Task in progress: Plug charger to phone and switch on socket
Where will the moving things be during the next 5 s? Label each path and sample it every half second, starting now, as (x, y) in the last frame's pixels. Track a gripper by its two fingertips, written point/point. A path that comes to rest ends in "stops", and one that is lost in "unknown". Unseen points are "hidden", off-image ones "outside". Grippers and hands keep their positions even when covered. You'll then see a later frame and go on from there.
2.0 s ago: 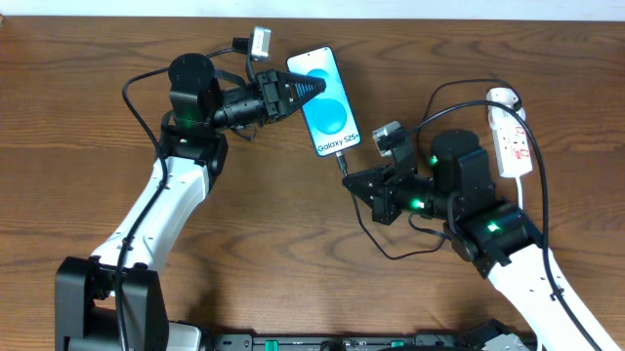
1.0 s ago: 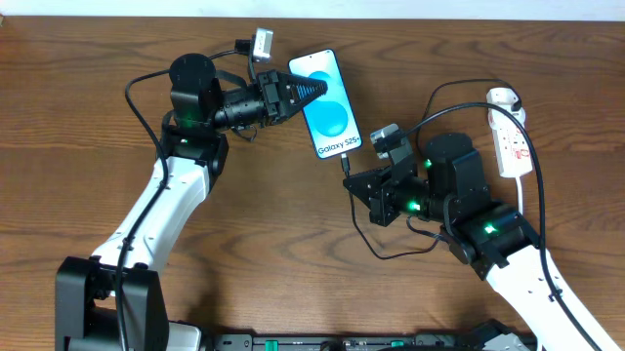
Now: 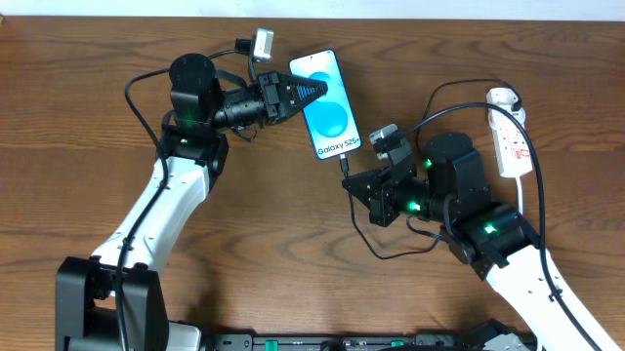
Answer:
blue-screen Galaxy phone: (325, 104) (325, 104) (326, 105) (328, 107) (327, 106) (325, 101) (323, 90) (333, 102) (336, 102) (334, 101) (330, 98)
robot's left gripper: (326, 87)/(326, 86) (326, 87)/(326, 86) (328, 88)/(328, 87) (330, 91)/(330, 90) (330, 90)/(330, 90) (329, 86)/(329, 86) (331, 84)/(331, 84) (342, 102)/(343, 102) (343, 98)/(344, 98) (342, 97)/(342, 97) (339, 94)/(339, 94)
robot's right gripper: (344, 183)/(344, 183) (344, 183)/(344, 183) (343, 183)/(343, 183) (344, 181)/(344, 181) (342, 177)/(342, 177) (341, 170)/(341, 170) (337, 162)/(340, 159) (341, 173)/(367, 150) (334, 195)/(351, 181) (337, 175)/(337, 175) (334, 169)/(334, 169)

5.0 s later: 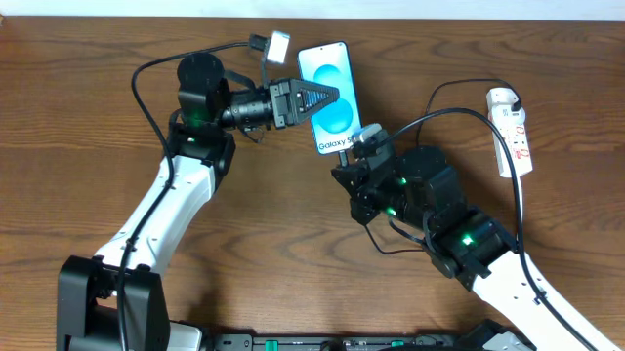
blue-screen Galaxy phone: (330, 98) (333, 85) (342, 77) (369, 96) (364, 143) (360, 153) stops
black charging cable: (429, 175) (428, 171) (428, 169) (431, 176) (432, 190) stops
robot's left gripper: (339, 94)/(339, 94) (342, 90)/(342, 90) (347, 69)/(347, 69) (384, 86)/(385, 86) (363, 144)/(364, 143) (366, 153)/(367, 153) (365, 162)/(366, 162) (361, 160)/(365, 159) (359, 158)/(367, 156) (353, 157)/(362, 155) (350, 157)/(360, 157)
robot's right gripper: (334, 169)/(334, 169) (325, 181)/(356, 156) (420, 182)/(474, 161) (452, 185)/(513, 171) (452, 185)/(513, 173) (451, 187)/(511, 176) (442, 182)/(502, 172) (421, 167)/(479, 159) (418, 163)/(475, 156) stops

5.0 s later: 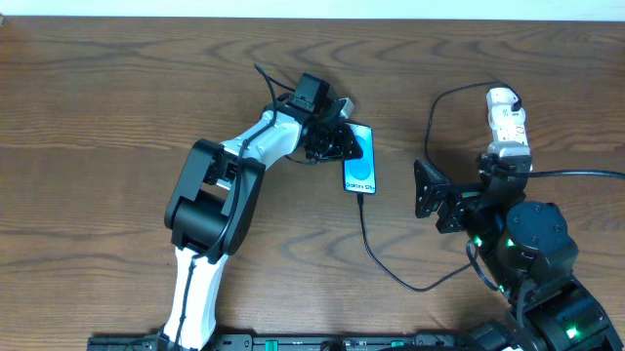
robot's left gripper: (350, 157)/(360, 157) (349, 158)/(359, 158) (348, 157)/(363, 159) (349, 156)/(369, 161) (257, 96)/(289, 97) (105, 122)/(162, 112) (97, 229)/(163, 213) (103, 254)/(168, 238) stops
robot's right gripper: (418, 162)/(474, 157) (418, 161)/(474, 157) (412, 160)/(468, 155) (412, 162)/(467, 157) (405, 165)/(459, 159) (413, 169)/(413, 169) (507, 151)/(507, 151) (536, 122)/(536, 122) (524, 123)/(524, 123) stops

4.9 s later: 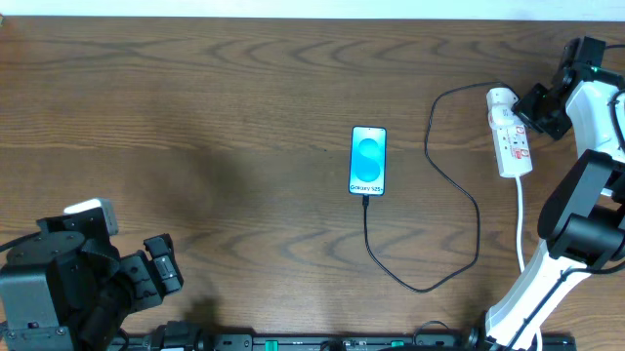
robot's left gripper: (103, 254)/(168, 238) (103, 254)/(168, 238) (103, 254)/(168, 238) (103, 254)/(168, 238) (103, 254)/(168, 238) (103, 254)/(168, 238) (103, 254)/(168, 238) (103, 254)/(168, 238) (101, 260)/(167, 244) (84, 324)/(155, 310) outside
robot's right gripper: (529, 122)/(529, 122) (524, 127)/(524, 127) (521, 129)/(521, 129) (523, 125)/(523, 125) (521, 128)/(521, 128) (520, 128)/(520, 128) (519, 130)/(519, 130) (575, 86)/(575, 86) outside outside outside

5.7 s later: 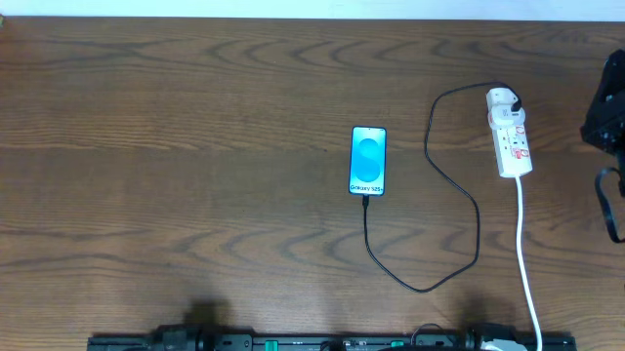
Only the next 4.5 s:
robot's left gripper: outside outside (91, 320)/(159, 310) (123, 231)/(180, 221) (138, 204)/(190, 195) (145, 196)/(193, 187) (150, 200)/(196, 191) (154, 204)/(199, 195) (154, 204)/(199, 195) (163, 203)/(209, 196)
robot's right gripper: (619, 53)/outside outside outside outside outside outside outside outside outside outside

